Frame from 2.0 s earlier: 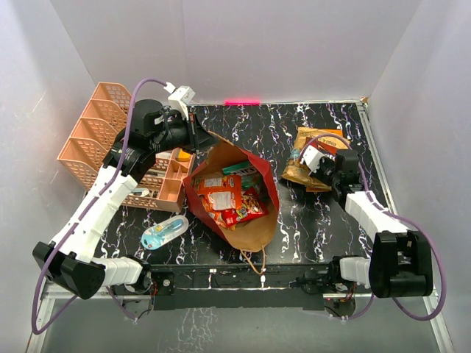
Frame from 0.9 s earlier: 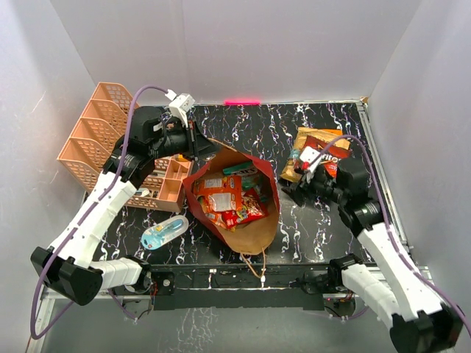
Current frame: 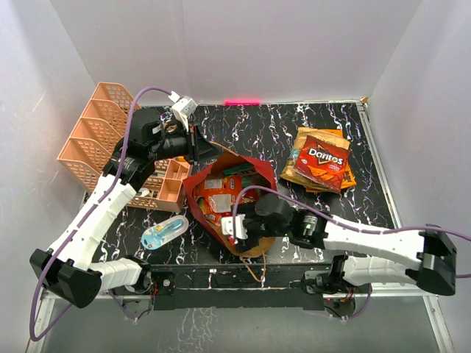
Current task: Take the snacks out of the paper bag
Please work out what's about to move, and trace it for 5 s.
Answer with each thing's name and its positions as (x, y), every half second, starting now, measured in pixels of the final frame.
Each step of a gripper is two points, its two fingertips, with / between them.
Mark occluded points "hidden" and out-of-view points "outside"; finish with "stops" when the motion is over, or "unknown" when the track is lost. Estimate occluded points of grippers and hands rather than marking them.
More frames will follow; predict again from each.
orange snack packet: (219, 195) (219, 196) (220, 196) (219, 195) (220, 193) (218, 189) (220, 192) (226, 201) (245, 208) (274, 140) (326, 121)
orange snack packet: (219, 211) (219, 211) (219, 211) (219, 211) (219, 208) (218, 204) (218, 203) (220, 202) stops
robot's right gripper: (233, 236)/(231, 213) (244, 224)/(239, 204) (244, 228)/(238, 210) (231, 221)/(229, 200) (231, 212)/(228, 195) (228, 200)/(227, 186) (223, 196)/(221, 187) (230, 191)/(229, 189) (253, 194)/(254, 191) (280, 111)/(282, 109) (336, 107)/(338, 106)

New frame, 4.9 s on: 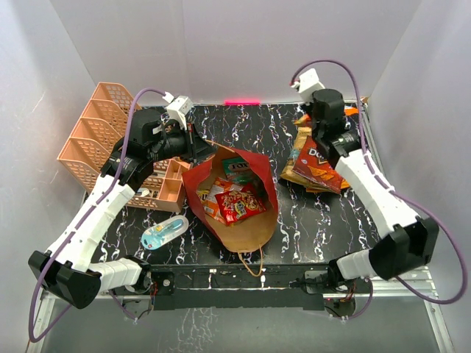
orange snack packet: (326, 117) (329, 148) (322, 159) (321, 162) stops
red snack packet: (240, 205) (240, 205) (240, 205) (240, 205) (240, 205) (239, 204) (238, 202) (237, 195) (236, 191) (240, 206) (243, 198)
robot's right gripper: (328, 105)/(330, 104) (328, 153)/(330, 152) (313, 175)/(315, 174) (303, 155)/(322, 146) (272, 208)/(278, 184) (239, 227)/(239, 204) (240, 225)/(234, 209) (231, 216)/(226, 204) (229, 204)/(228, 202) (234, 206)/(234, 203) (239, 187)/(240, 185)

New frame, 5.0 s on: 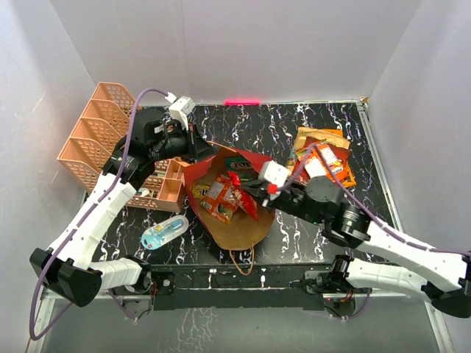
red snack packet: (244, 196) (241, 196) (238, 197) (238, 192) (236, 200) (236, 200) (237, 193) (242, 190) (262, 154) (306, 138) (329, 144)
robot's right gripper: (238, 187)/(239, 185) (232, 200)/(233, 198) (227, 209)/(235, 199) (226, 201)/(230, 197) (227, 194)/(229, 193) (217, 205)/(230, 191) (228, 199)/(233, 195) (225, 197)/(227, 196) (241, 184)/(242, 182) (303, 126)/(305, 125) (323, 145)/(324, 144)

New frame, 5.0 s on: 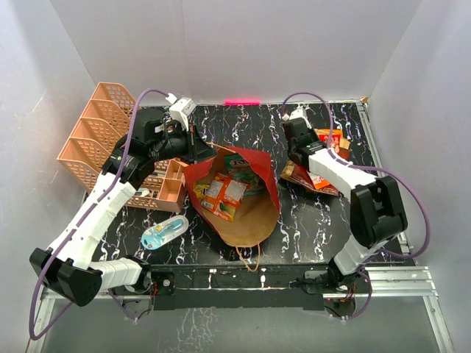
red paper bag: (233, 194) (233, 194) (233, 194) (233, 194) (233, 194) (230, 196) (224, 196) stops
red snack packet: (328, 145) (325, 155) stops
robot's right gripper: (321, 147)/(323, 146) (308, 161)/(321, 154) (288, 171)/(309, 162) (242, 208)/(249, 184) (223, 231)/(225, 207) (219, 223)/(229, 200) (217, 220)/(232, 203) (223, 217)/(238, 201) (207, 210)/(226, 198) (218, 207)/(223, 203) (215, 212)/(216, 211)

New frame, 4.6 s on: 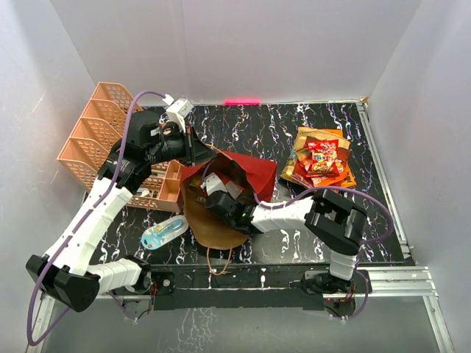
red snack packet: (322, 157) (322, 157) (322, 157) (322, 157) (322, 157) (322, 161) (322, 166) (325, 175) (329, 181) stops
orange snack packet: (226, 193) (222, 193) (230, 181) (290, 120) (318, 137) (328, 147) (326, 151) (323, 154) (321, 156) stops
robot's left gripper: (215, 153)/(216, 153) (213, 151)/(214, 151) (209, 150)/(210, 150) (209, 150)/(210, 150) (209, 151)/(210, 151) (210, 150)/(211, 150) (210, 151)/(211, 151) (211, 151)/(212, 152) (212, 151)/(213, 151) (219, 142)/(220, 142) (221, 143)/(221, 143)
robot's right gripper: (219, 206)/(222, 204) (215, 213)/(216, 211) (237, 193)/(238, 191) (291, 131)/(293, 131) (325, 131)/(327, 131) (313, 146)/(315, 146) (314, 156)/(316, 156) (318, 170)/(320, 170) (308, 167)/(329, 164) (258, 176)/(270, 158) (204, 229)/(208, 207)

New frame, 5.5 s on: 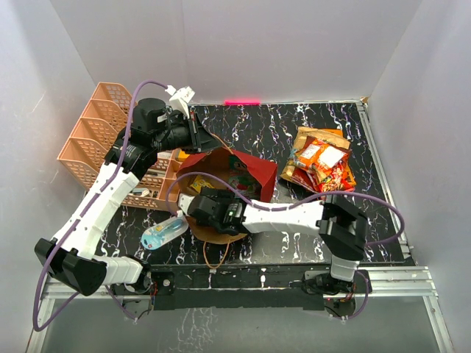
red paper bag: (224, 193) (224, 193) (224, 192) (225, 191) (225, 190) (224, 191) (226, 193) (227, 193) (226, 192) (224, 185) (228, 179)
green Fox's candy packet: (243, 178) hidden hidden hidden hidden (227, 202) (227, 208) (233, 196) (232, 197) (220, 191) (209, 187)
robot's left gripper: (220, 143)/(221, 143) (220, 143)/(221, 143) (220, 143)/(221, 143) (219, 145)/(220, 145) (219, 143)/(219, 143) (217, 140)/(218, 140) (218, 141)/(219, 141) (218, 141)/(219, 141) (218, 142)/(219, 142) (215, 127)/(216, 127) (211, 133)/(212, 133)
robot's right gripper: (222, 210)/(225, 192) (234, 200)/(237, 179) (240, 195)/(245, 175) (245, 188)/(246, 182) (240, 190)/(241, 188) (228, 195)/(229, 193) (220, 210)/(222, 200) (221, 223)/(228, 201) (227, 210)/(228, 206) (222, 197)/(223, 195) (219, 175)/(220, 172)

